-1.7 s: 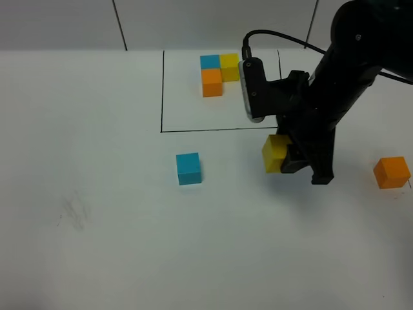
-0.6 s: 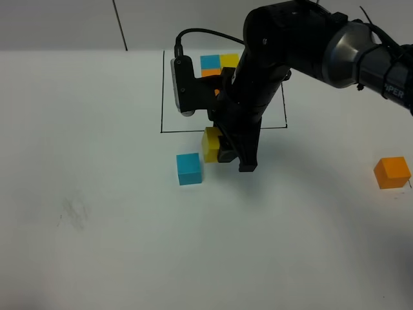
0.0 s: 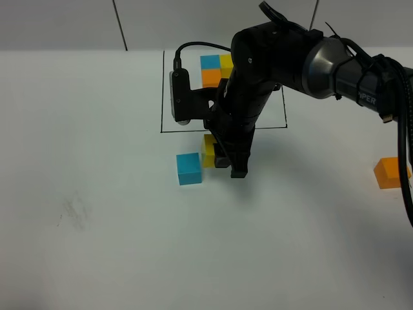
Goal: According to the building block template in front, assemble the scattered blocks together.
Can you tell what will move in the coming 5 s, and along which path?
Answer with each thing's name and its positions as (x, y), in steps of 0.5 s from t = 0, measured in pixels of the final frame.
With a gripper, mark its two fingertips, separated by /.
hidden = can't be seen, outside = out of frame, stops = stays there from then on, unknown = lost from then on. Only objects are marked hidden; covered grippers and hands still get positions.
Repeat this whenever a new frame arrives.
yellow cube: (214, 151) (215, 155) (214, 154) (214, 157) (214, 159) (213, 160) (213, 161) (212, 162) (210, 162) (208, 163) (207, 164)
black robot gripper: (218, 163)/(216, 141) (218, 167)/(216, 144) (217, 167)/(216, 144) (217, 169)/(215, 146) (217, 171)/(215, 148) (217, 172)/(214, 150) (216, 173)/(214, 151) (215, 174)/(213, 152) (214, 173)/(210, 152) (212, 174)/(209, 153) (210, 176)/(209, 154)

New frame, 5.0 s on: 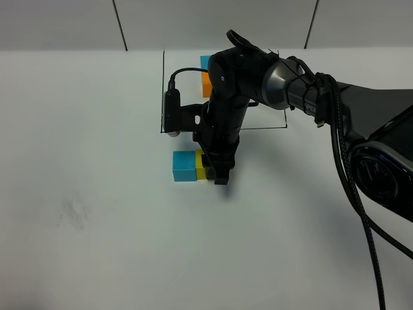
black robot gripper: (210, 176)/(209, 154) (208, 178)/(208, 151) (209, 176)/(209, 147) (210, 164)/(210, 133) (220, 132)/(220, 104) (255, 115)/(257, 93) (305, 129)/(310, 108) (363, 167)/(377, 147) (373, 172)/(397, 157) (378, 172)/(407, 161) (379, 176)/(409, 166)

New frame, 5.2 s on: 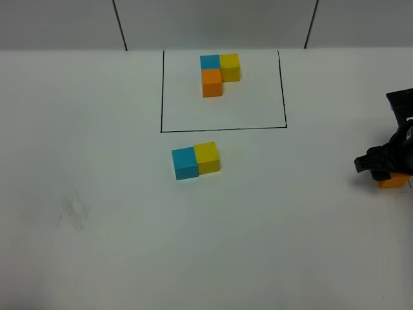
orange cube: (392, 172) (391, 172) (387, 163) (378, 147) (309, 169) (237, 193) (203, 201) hidden hidden hidden hidden
black robot gripper: (378, 178)/(408, 169) (380, 180)/(404, 169) (378, 174)/(398, 162) (371, 160)/(392, 147) (302, 181)/(322, 167) (230, 203)/(249, 188) (189, 211)/(209, 195) (173, 210)/(192, 195) (168, 208)/(188, 194) (171, 200)/(193, 190) (175, 201)/(198, 193)

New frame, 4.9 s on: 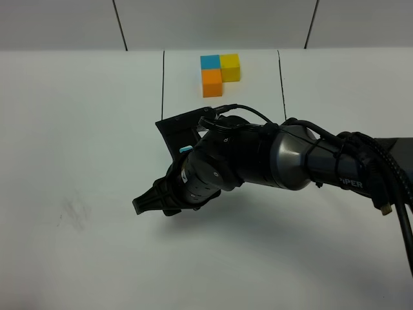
black robot gripper: (172, 202)/(194, 192) (183, 199)/(207, 194) (182, 199)/(206, 194) (181, 196)/(205, 191) (180, 193)/(204, 188) (178, 191)/(203, 186) (177, 192)/(202, 187) (176, 191)/(201, 185) (175, 189)/(200, 184) (177, 187)/(202, 182) (178, 187)/(203, 181)

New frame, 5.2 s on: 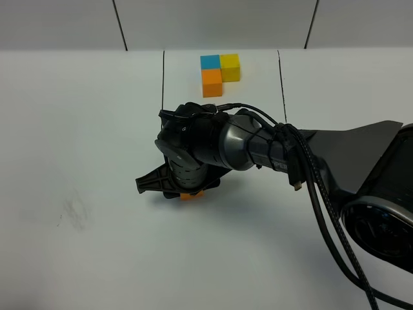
black robot gripper: (179, 187)/(203, 181) (181, 185)/(205, 179) (181, 185)/(205, 179) (181, 185)/(205, 179) (176, 186)/(211, 177) (168, 187)/(217, 172) (167, 180)/(215, 164) (183, 167)/(206, 158) (207, 153)/(220, 141) (267, 127)/(283, 117) (317, 105)/(336, 97)

